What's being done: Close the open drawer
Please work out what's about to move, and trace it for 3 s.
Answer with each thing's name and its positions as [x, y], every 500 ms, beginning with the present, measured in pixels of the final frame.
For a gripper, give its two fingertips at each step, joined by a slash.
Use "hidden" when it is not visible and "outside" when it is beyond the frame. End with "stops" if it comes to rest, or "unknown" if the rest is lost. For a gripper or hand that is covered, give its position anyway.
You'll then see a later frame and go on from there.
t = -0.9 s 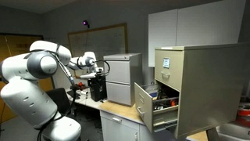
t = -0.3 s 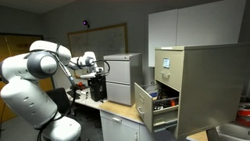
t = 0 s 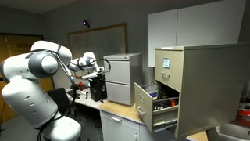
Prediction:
beige file cabinet drawer: [159, 106] [159, 106] [159, 106] [159, 106] [160, 105] [167, 104] [174, 102]
gripper: [104, 90]/[96, 91] [112, 93]/[107, 95] [121, 95]/[121, 95] [128, 98]/[128, 98] [137, 96]/[137, 96] [144, 91]/[144, 91] [152, 89]/[152, 89]

